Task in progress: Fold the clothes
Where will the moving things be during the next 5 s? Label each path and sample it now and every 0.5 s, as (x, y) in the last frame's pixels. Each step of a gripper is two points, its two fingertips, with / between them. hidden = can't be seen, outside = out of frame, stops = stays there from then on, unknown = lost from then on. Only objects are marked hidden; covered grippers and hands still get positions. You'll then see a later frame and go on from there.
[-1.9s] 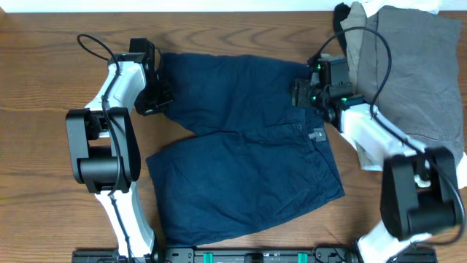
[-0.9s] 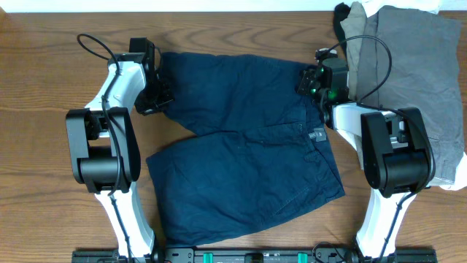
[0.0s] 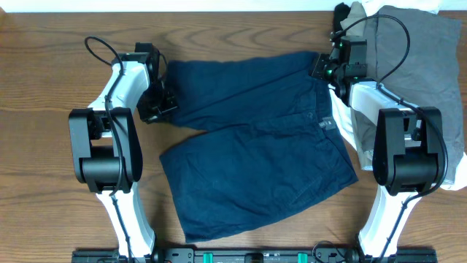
navy blue shorts: (250, 148) (252, 147) (252, 147) (252, 147) (252, 147) (252, 147) (252, 147) (251, 146) (251, 146) (244, 140) (239, 137)
robot's left gripper: (172, 112)/(172, 112) (166, 125)/(170, 124) (139, 105)/(153, 101) (146, 118)/(164, 112) (178, 183)/(193, 176) (194, 188)/(209, 181) (188, 177)/(205, 170) (172, 167)/(188, 159) (166, 159)/(182, 151) (159, 143)/(175, 136) (140, 155)/(164, 143)
robot's right gripper: (317, 60)/(317, 60) (317, 62)/(317, 62) (316, 58)/(346, 66) (317, 117)/(353, 128) (321, 166)/(350, 181) (313, 184)/(336, 198) (310, 183)/(334, 196) (308, 179)/(332, 192) (306, 176)/(331, 188) (305, 175)/(331, 187) (304, 174)/(329, 185)

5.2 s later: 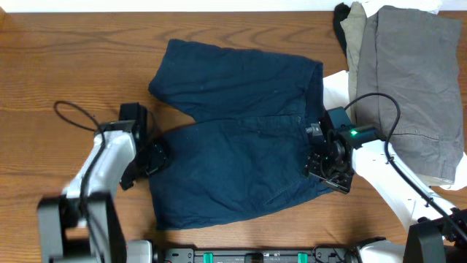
navy blue shorts: (238, 138) (238, 138) (238, 138) (238, 138) (237, 138) (239, 136) (245, 129) (253, 121) (257, 125) (257, 117) (258, 108)
robot's left gripper: (138, 175)/(164, 161) (149, 197)/(169, 178) (162, 220)/(180, 201) (170, 215)/(188, 199) (178, 219)/(187, 212) (183, 207)/(183, 207) (182, 181)/(182, 181) (172, 165)/(173, 165) (165, 163)/(166, 162) (178, 94)/(179, 94) (192, 57)/(193, 57)
robot's right gripper: (305, 176)/(329, 187) (310, 185)/(333, 198) (311, 180)/(329, 190) (312, 179)/(330, 190) (316, 181)/(325, 187) (316, 182)/(324, 186) (321, 184)/(321, 184) (338, 185)/(338, 185) (347, 185)/(347, 185) (344, 138)/(344, 138) (344, 104)/(344, 104)

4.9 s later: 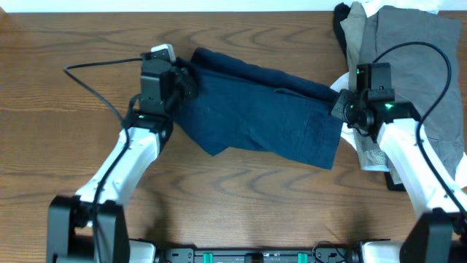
navy blue shorts: (257, 109) (263, 104) stops
robot's left gripper: (188, 62)/(189, 62) (201, 53)/(202, 53) (186, 52)/(218, 51) (184, 66)/(217, 67) (189, 68)/(221, 71) (190, 68)/(222, 72) (191, 71)/(223, 75) (186, 77)/(217, 79) (154, 78)/(189, 76) (162, 76)/(196, 75) (194, 77)/(226, 80)
robot's right gripper: (343, 108)/(343, 108) (345, 92)/(345, 92) (332, 80)/(360, 94) (330, 80)/(357, 91) (300, 89)/(321, 94) (304, 63)/(325, 69) (295, 77)/(320, 84) (298, 83)/(329, 89) (296, 85)/(330, 89) (295, 87)/(328, 91) (311, 95)/(344, 103)

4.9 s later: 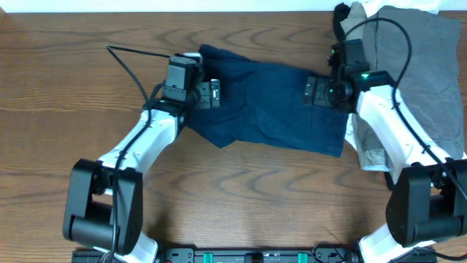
navy blue shorts: (263, 101) (263, 101) (254, 103) (231, 108) (223, 112) stops
robot's left gripper: (190, 77)/(222, 79) (205, 82)/(234, 87) (189, 88)/(219, 91) (162, 103)/(193, 97) (153, 109)/(183, 100) (129, 96)/(163, 86) (129, 104)/(160, 96) (146, 98)/(157, 96) (150, 105)/(154, 105) (148, 104)/(149, 103) (148, 104)/(149, 103)
robot's right gripper: (306, 94)/(339, 101) (313, 95)/(346, 103) (313, 93)/(346, 102) (313, 91)/(346, 100) (316, 92)/(316, 92) (305, 105)/(305, 105) (304, 106)/(304, 106) (303, 106)/(303, 106) (299, 105)/(304, 106) (295, 106)/(314, 111) (294, 107)/(317, 112)

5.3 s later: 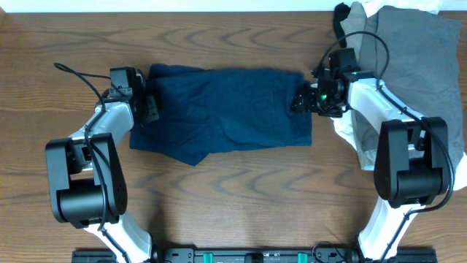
navy blue shorts: (221, 112) (221, 112) (220, 112) (221, 115) (235, 116) (242, 109) (217, 107) (210, 108) (200, 110) (189, 113) (189, 113)
robot's left gripper: (148, 104)/(149, 103) (151, 103)/(152, 103) (151, 103)/(152, 103) (151, 104)/(152, 104) (170, 107)/(170, 107) (183, 108)/(184, 108) (183, 107)/(184, 107) (181, 109)/(182, 109) (150, 92)/(154, 91) (122, 93)/(125, 91) (139, 98)/(142, 97)
robot's right gripper: (293, 108)/(319, 112) (296, 105)/(320, 110) (289, 104)/(309, 108) (286, 112)/(287, 112) (313, 110)/(313, 110) (294, 87)/(294, 87) (224, 85)/(224, 85) (203, 93)/(203, 93) (200, 92)/(200, 92) (163, 112)/(183, 104) (223, 85)/(245, 82)

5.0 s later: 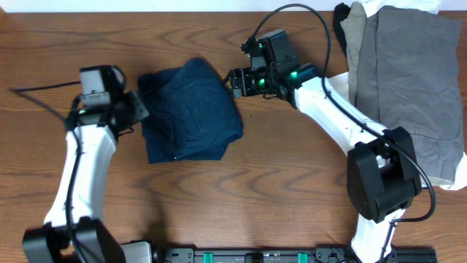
navy blue shorts: (189, 113) (190, 113) (187, 113) (181, 115) (183, 113) (197, 108) (229, 82) (239, 75) stops
robot's left gripper: (139, 98)/(142, 97) (176, 97)/(179, 97) (151, 111)/(155, 110) (134, 94)/(139, 93) (128, 89)/(134, 88) (129, 89)/(134, 88) (136, 86)/(141, 85) (166, 80)/(172, 80) (188, 74)/(206, 75) (198, 71)/(219, 72) (208, 77)/(227, 80)
robot's right gripper: (223, 85)/(245, 82) (230, 87)/(252, 83) (232, 87)/(255, 83) (219, 86)/(243, 81) (197, 117)/(210, 115) (227, 108)/(228, 108) (271, 76)/(293, 75) (262, 77)/(291, 74) (266, 79)/(296, 77) (269, 81)/(299, 79) (269, 81)/(299, 79)

